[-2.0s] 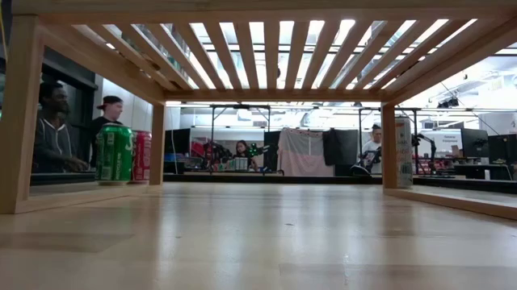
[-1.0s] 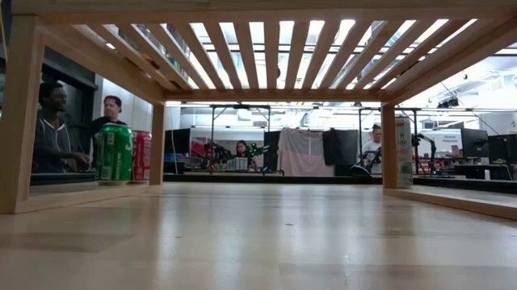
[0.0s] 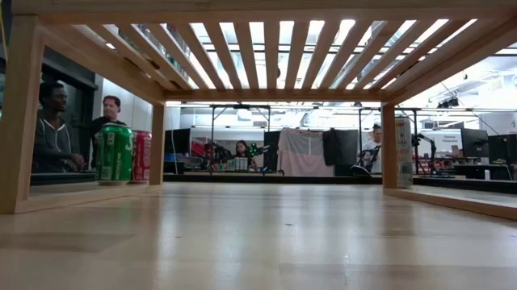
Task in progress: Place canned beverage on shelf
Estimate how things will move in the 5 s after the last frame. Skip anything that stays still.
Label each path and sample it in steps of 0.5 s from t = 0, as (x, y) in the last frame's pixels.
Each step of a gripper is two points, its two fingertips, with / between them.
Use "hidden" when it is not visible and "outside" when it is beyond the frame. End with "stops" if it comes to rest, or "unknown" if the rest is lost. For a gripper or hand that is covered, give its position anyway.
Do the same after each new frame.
right gripper: outside outside outside (364, 53)/(406, 55) (369, 78)/(410, 82) (374, 115)/(412, 115) outside outside outside outside outside

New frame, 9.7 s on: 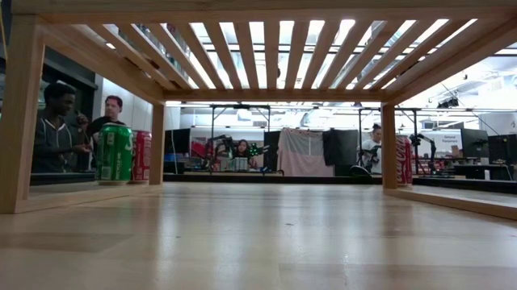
tall white beverage can: hidden hidden (308, 34) (306, 34) (302, 34) (301, 34) (301, 34) (301, 34) (301, 34) (288, 31) (247, 24)

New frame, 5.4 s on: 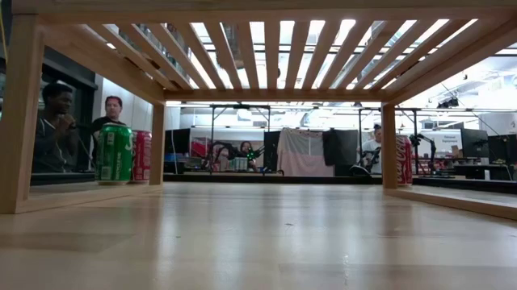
tall white beverage can: (231, 32) (225, 42) (221, 49) stops

